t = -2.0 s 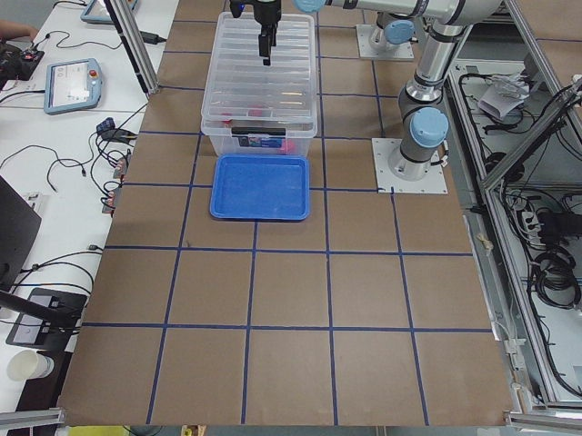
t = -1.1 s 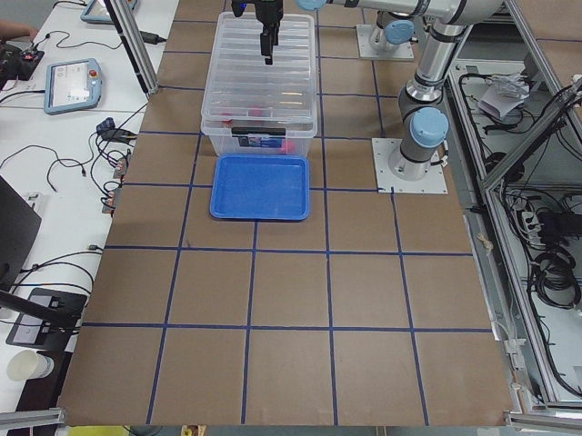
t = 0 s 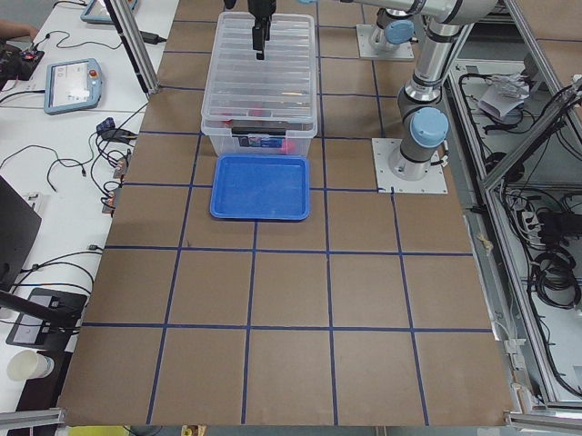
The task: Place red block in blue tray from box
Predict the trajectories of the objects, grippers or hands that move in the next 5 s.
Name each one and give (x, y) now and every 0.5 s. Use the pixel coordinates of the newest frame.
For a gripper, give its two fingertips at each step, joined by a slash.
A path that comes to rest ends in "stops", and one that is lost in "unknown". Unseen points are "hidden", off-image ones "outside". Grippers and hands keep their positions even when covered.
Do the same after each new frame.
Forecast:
clear ribbed plastic lid: (262, 66) (262, 62) (263, 59) (263, 52) (264, 44) (264, 41) (264, 37) stops
robot's left gripper: (261, 60)/(266, 42) (260, 61)/(265, 43) (260, 61)/(265, 43) (260, 61)/(265, 43) (260, 61)/(265, 43) (262, 62)/(265, 44) (262, 68)/(265, 50) (258, 92)/(264, 74) (261, 112)/(269, 95) (269, 125)/(274, 107) (271, 134)/(274, 117)
robot's right gripper: (270, 18)/(271, 5) (267, 21)/(268, 8) (268, 17)/(269, 2) (267, 9)/outside (267, 1)/outside outside outside outside outside outside outside

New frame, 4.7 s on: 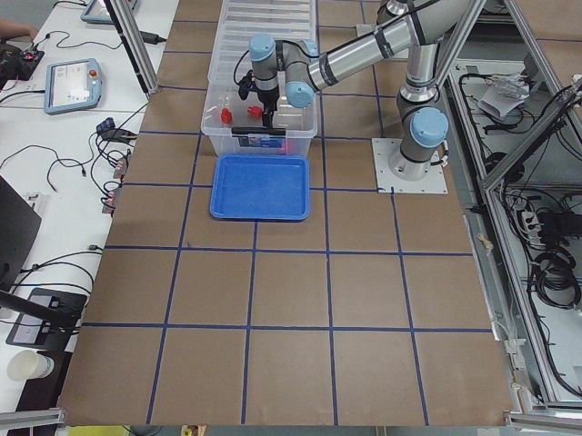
red block: hidden hidden hidden hidden (257, 121) (251, 118) (242, 114) (248, 144) (254, 174) (258, 192) (259, 193)
robot's left gripper: (270, 129)/(275, 112) (271, 138)/(275, 120) (267, 143)/(271, 126) (267, 141)/(270, 131) (264, 134)/(265, 128) (254, 107)/(256, 100) (248, 122)/(249, 114) (251, 167)/(252, 158) (259, 193)/(259, 185) (261, 197)/(261, 185) (257, 184)/(258, 162)

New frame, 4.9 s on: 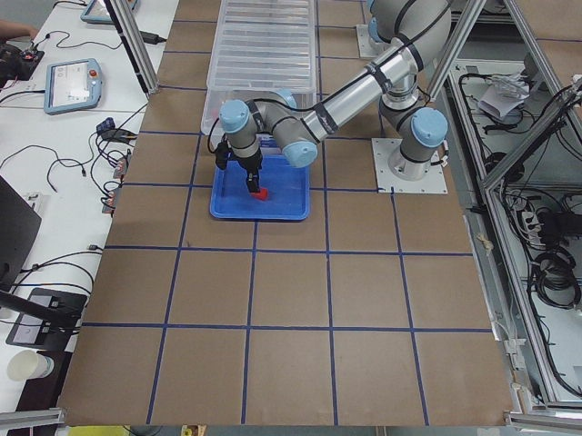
clear ribbed plastic lid: (265, 40) (263, 50) (262, 60) (261, 68) stops
robot's left gripper: (258, 193)/(259, 172) (257, 148)/(260, 126) (267, 96)/(268, 76) (277, 68)/(278, 51) (266, 83)/(266, 64) (269, 72)/(269, 54) stops
robot's right gripper: outside (276, 5)/outside (275, 14)/(277, 3) (274, 15)/(275, 3) outside outside stops

